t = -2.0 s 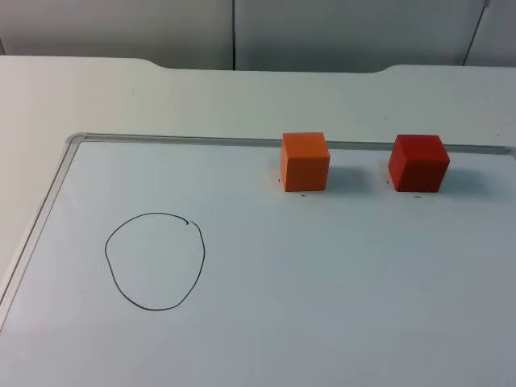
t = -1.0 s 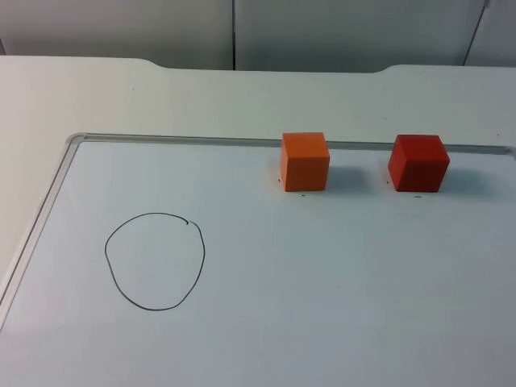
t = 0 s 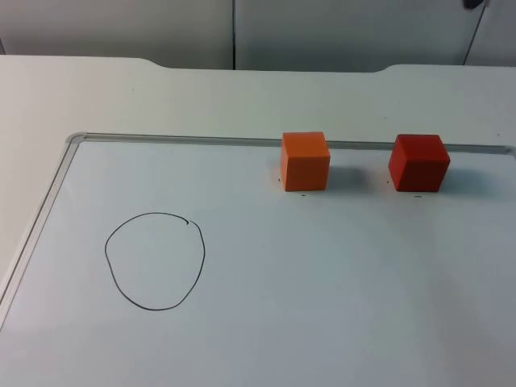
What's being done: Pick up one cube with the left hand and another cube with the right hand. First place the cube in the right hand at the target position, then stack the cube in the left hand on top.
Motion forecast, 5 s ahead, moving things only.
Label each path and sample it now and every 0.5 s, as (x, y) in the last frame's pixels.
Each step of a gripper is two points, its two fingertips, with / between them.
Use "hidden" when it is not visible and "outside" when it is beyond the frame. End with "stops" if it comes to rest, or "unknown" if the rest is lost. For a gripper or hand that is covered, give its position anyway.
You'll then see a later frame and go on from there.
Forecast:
red cube: (418, 163) (418, 163) (418, 163) (418, 163) (441, 110) (479, 23) hidden hidden hidden hidden hidden
right gripper: (469, 8)/(514, 6) (387, 109)/(479, 106) (376, 132)/(464, 133) (374, 158)/(451, 160) (401, 120)/(469, 119) (444, 39)/(508, 35) outside outside outside outside outside

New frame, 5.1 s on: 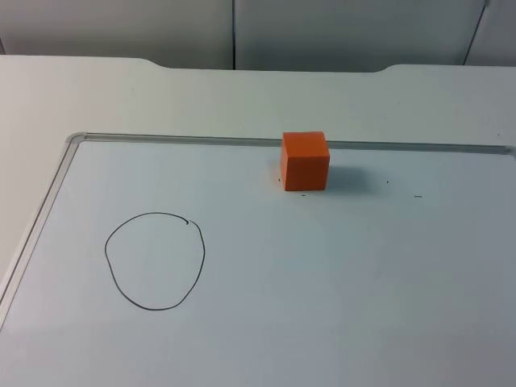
orange cube: (305, 161) (305, 161) (305, 161) (305, 161) (305, 161) (302, 160) (296, 157) (290, 155) hidden hidden hidden
left gripper: outside outside (241, 99)/(331, 102) (251, 147)/(338, 147) (259, 155)/(346, 154) (260, 158)/(338, 159) (264, 159)/(328, 162) (268, 160)/(317, 164) outside outside outside

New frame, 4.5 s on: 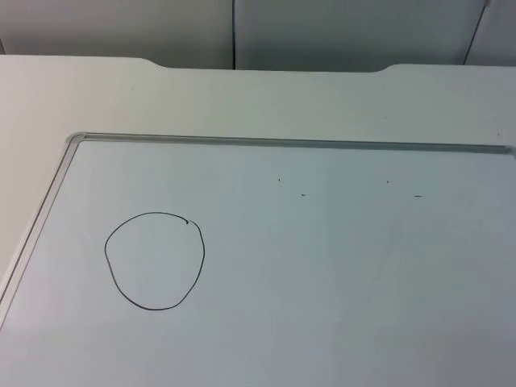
red cube: hidden hidden hidden hidden hidden hidden hidden (159, 160) (160, 216) (167, 240) (156, 247)
right gripper: outside outside outside outside outside outside outside (139, 195)/(181, 156) (143, 252)/(182, 212) (152, 273)/(189, 233) (143, 283)/(181, 241)

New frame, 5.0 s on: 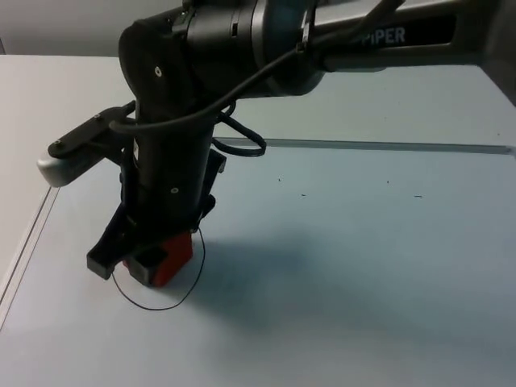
orange cube: hidden hidden hidden hidden hidden hidden hidden (141, 121) (143, 173) (146, 185) (143, 191)
left gripper: outside outside outside outside outside outside outside (123, 114)/(179, 143) (126, 165)/(178, 193) (128, 177)/(180, 205) (125, 182)/(177, 210)
right gripper: (143, 283)/(181, 241) (136, 289)/(187, 238) (130, 295)/(194, 235) (100, 217)/(177, 160) outside outside outside outside outside outside outside

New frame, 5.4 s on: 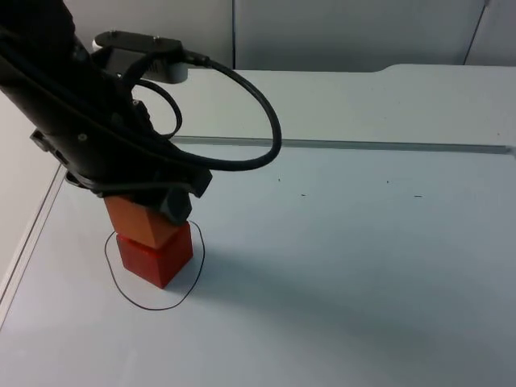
orange cube: (145, 205) (147, 211) (146, 216) stops
left gripper: (127, 196)/(177, 223) (127, 202)/(178, 231) (121, 200)/(182, 229) (118, 177)/(188, 196) outside outside outside outside outside outside outside

